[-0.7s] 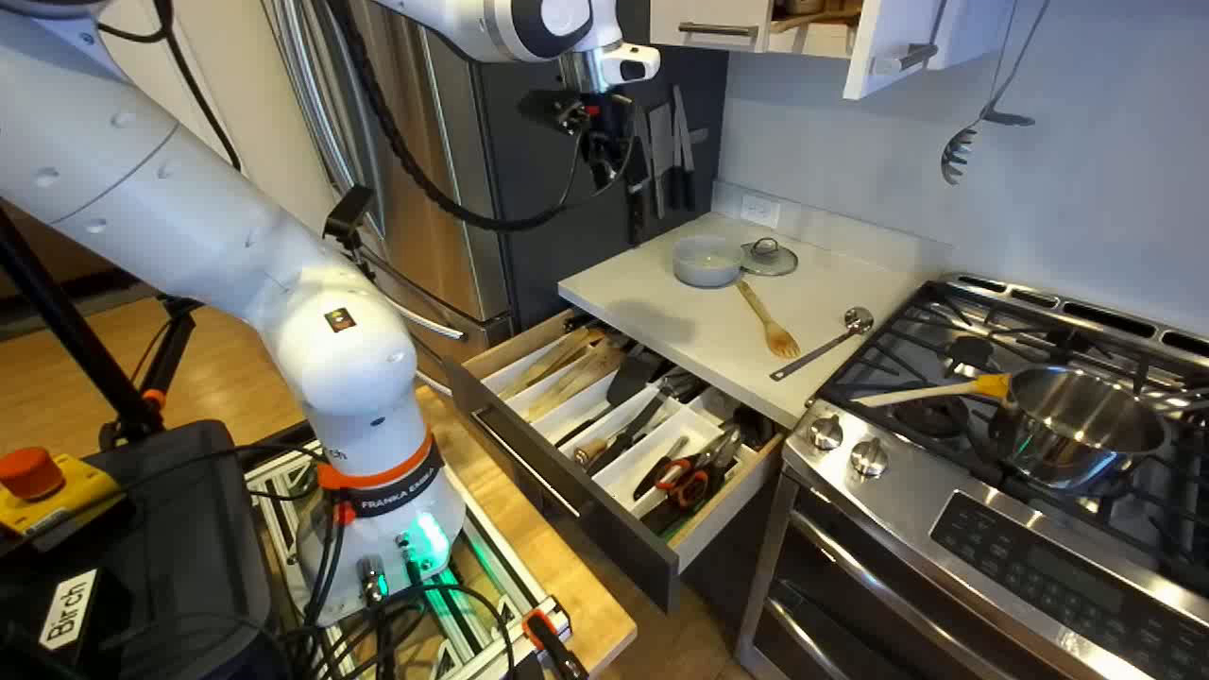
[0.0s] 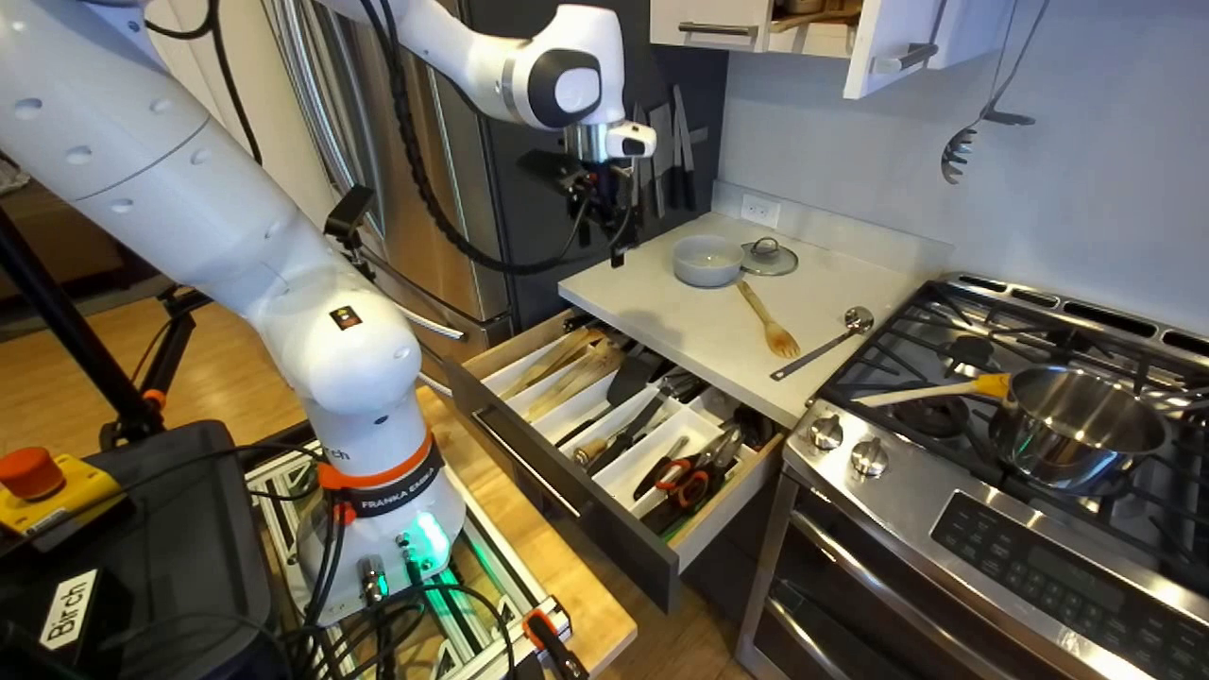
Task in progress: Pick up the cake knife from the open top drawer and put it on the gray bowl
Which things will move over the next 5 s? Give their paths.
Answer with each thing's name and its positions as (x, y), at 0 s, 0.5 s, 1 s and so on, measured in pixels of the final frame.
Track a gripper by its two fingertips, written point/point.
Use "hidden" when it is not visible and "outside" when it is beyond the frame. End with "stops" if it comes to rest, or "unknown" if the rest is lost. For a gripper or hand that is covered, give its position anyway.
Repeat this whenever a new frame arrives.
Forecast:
gripper: (620, 263)/(589, 246) (582, 382)/(553, 360) (601, 382)/(569, 363) (625, 420)/(592, 399) (624, 436)/(592, 415) (623, 435)/(603, 422) (620, 443)/(604, 432) (625, 451)/(609, 440) (621, 450)/(603, 438) (618, 459)/(602, 449) (617, 462)/(606, 454)

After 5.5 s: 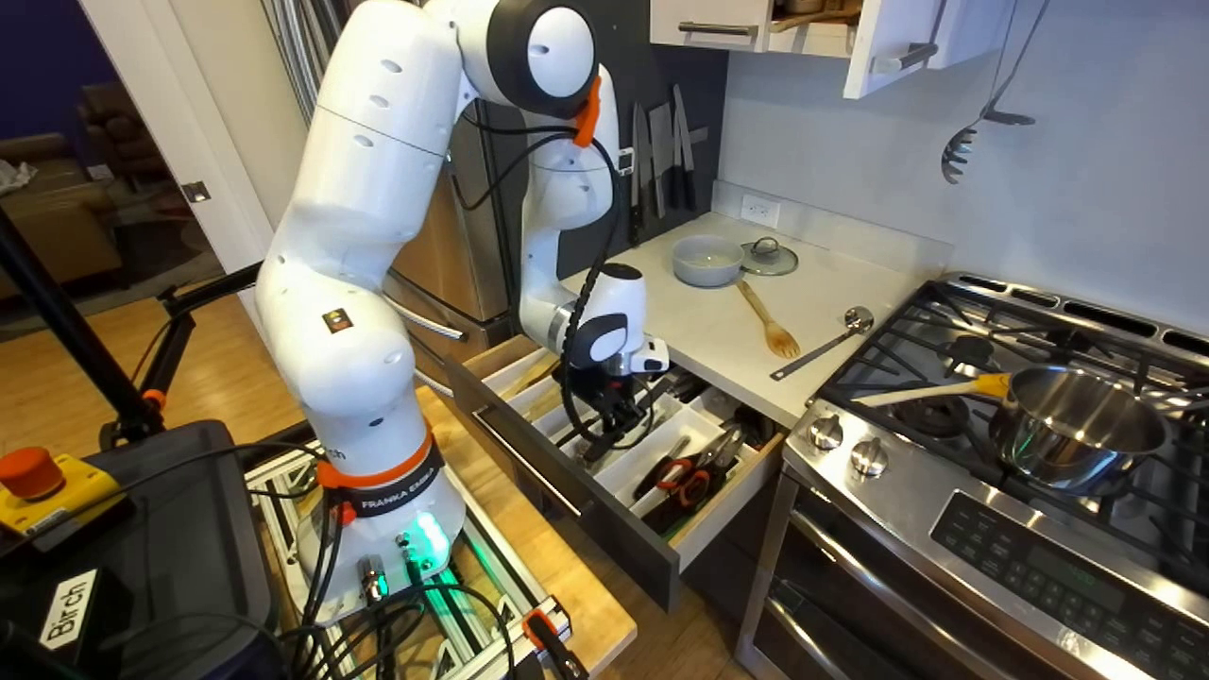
cake knife with black handle: (627, 417) (600, 398) (628, 352) (679, 287) (716, 249) (746, 223) (744, 223) (718, 222) (721, 243) stops
gripper: (620, 439)/(610, 432) (581, 420)/(570, 410) (608, 373)/(596, 362) (657, 307)/(647, 295) (688, 278)/(681, 266) (720, 236)/(717, 223) (714, 239)/(711, 227) (688, 235)/(687, 224) (693, 254)/(692, 243) (688, 250)/(686, 229) (703, 242)/(692, 216)

